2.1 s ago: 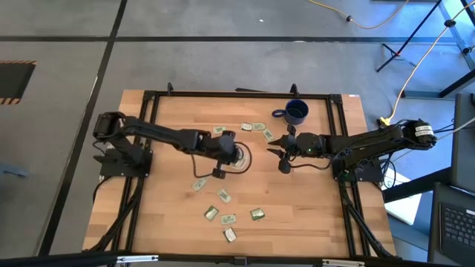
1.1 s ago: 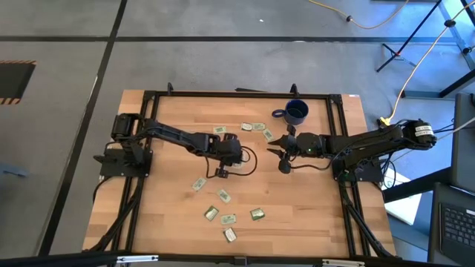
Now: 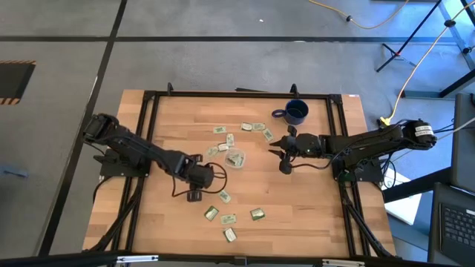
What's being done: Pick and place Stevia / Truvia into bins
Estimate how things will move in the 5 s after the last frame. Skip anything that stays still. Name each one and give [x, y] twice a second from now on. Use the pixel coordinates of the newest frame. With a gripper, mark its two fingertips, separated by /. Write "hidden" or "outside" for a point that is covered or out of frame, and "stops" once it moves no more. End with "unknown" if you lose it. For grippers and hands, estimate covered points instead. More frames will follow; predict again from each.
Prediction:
robot's left gripper: [204, 180]/[203, 183] [200, 183]/[200, 185] [199, 183]/[199, 184] [203, 183]/[203, 183] [230, 160]/[230, 160] [236, 154]/[236, 154] [235, 159]/[235, 159] [236, 157]/[236, 159] [232, 165]/[231, 168] [227, 188]/[225, 191] [225, 194]/[224, 198]

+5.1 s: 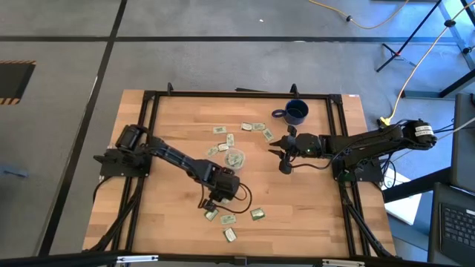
green sweetener packet: [224, 196] [224, 196] [231, 173] [235, 159] stops
green sweetener packet: [268, 135] [268, 135] [268, 135] [268, 135] [268, 135] [268, 135] [268, 135] [268, 135] [268, 135] [264, 134] [249, 145]
robot's left gripper: [225, 194]/[224, 198] [223, 195]/[223, 195] [233, 169]/[233, 169] [236, 154]/[236, 155] [235, 156]/[234, 157] [235, 152]/[235, 155] [228, 147]/[228, 150] [226, 146]/[225, 150] stops
robot's right gripper: [268, 150]/[270, 145] [267, 150]/[269, 144] [267, 150]/[269, 145] [268, 151]/[269, 146] [268, 151]/[269, 146] [267, 144]/[268, 139] [269, 133]/[272, 129] [268, 136]/[270, 132] [267, 136]/[268, 134] [265, 135]/[265, 134] [247, 149]/[247, 149]

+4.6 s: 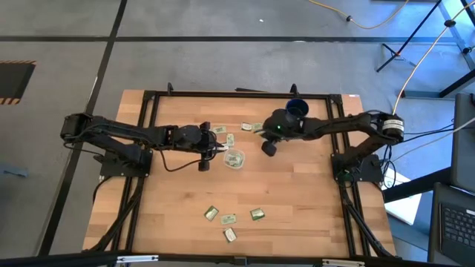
green sweetener packet: [262, 134] [245, 149] [239, 153] [235, 158] stops
robot's left gripper: [224, 147]/[224, 151] [223, 147]/[223, 151] [223, 147]/[223, 151] [223, 147]/[223, 151] [223, 147]/[223, 151] [220, 149]/[220, 152] [215, 151]/[216, 154] [212, 150]/[213, 153] [211, 151]/[212, 154] [210, 153]/[210, 153] [217, 148]/[217, 148]
robot's right gripper: [261, 137]/[262, 136] [244, 150]/[245, 150] [239, 154]/[239, 154] [235, 161]/[235, 160] [235, 160]/[236, 160] [236, 159]/[236, 155] [243, 156]/[243, 151] [254, 151]/[254, 146] stops

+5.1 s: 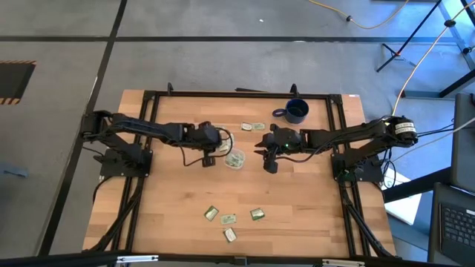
green sweetener packet: [220, 145] [225, 149] [230, 154] [234, 158] stops
white and green sweetener packet: [223, 147] hidden hidden hidden [223, 147] [223, 146] [223, 144] [223, 141] [225, 142] [228, 149] [230, 155]
green sweetener packet: [230, 139] [230, 139] [230, 139] [230, 139] [230, 139] [230, 139] [229, 138] [228, 137] [230, 137] [238, 140] [245, 142]
robot's left gripper: [219, 146]/[219, 146] [232, 159]/[232, 159] [233, 160]/[233, 160] [233, 155]/[232, 158] [220, 140]/[221, 143] [222, 144]/[222, 147] [223, 147]/[223, 150] [222, 148]/[222, 148] [223, 142]/[223, 142] [227, 149]/[227, 149] [231, 155]/[231, 155]

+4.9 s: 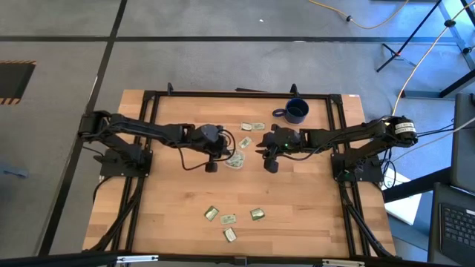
green sweetener packet: [245, 142] [246, 142] [246, 142] [245, 142] [245, 142] [245, 142] [243, 144] [238, 149] [237, 153] [236, 156] [235, 158]
robot's left gripper: [230, 154]/[230, 154] [231, 158]/[231, 158] [231, 153]/[231, 157] [226, 139]/[226, 143] [223, 138]/[224, 141] [222, 138]/[223, 142] [220, 138]/[220, 142] stops
robot's right gripper: [256, 151]/[257, 147] [256, 151]/[256, 146] [255, 151]/[256, 146] [251, 141]/[252, 138] [245, 143]/[246, 140] [248, 144]/[248, 142] [249, 142]/[249, 141] [240, 148]/[240, 148] [237, 152]/[237, 152] [237, 156]/[237, 156] [240, 157]/[240, 157]

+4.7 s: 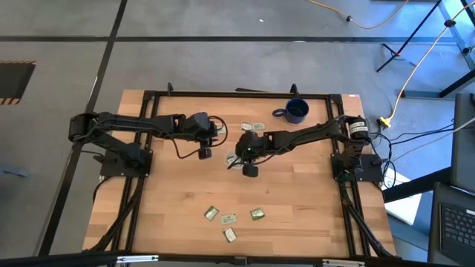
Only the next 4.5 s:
green sweetener packet: [220, 130] [220, 130] [220, 130] [220, 130] [220, 130] [220, 130] [221, 131] [227, 140] [233, 156] [234, 159]
robot's left gripper: [217, 136]/[217, 140] [217, 136]/[218, 140] [218, 136]/[218, 139] [219, 132]/[219, 136] [219, 125]/[219, 128] [217, 128]/[218, 131] [216, 130]/[216, 130] [228, 142]/[228, 142] [235, 155]/[235, 156] [233, 155]/[233, 156]
robot's right gripper: [239, 157]/[239, 157] [240, 157]/[240, 157] [238, 158]/[238, 154] [245, 152]/[246, 147] [249, 151]/[249, 146] [250, 147]/[251, 142] [251, 148]/[251, 143] [252, 145]/[253, 140] stops

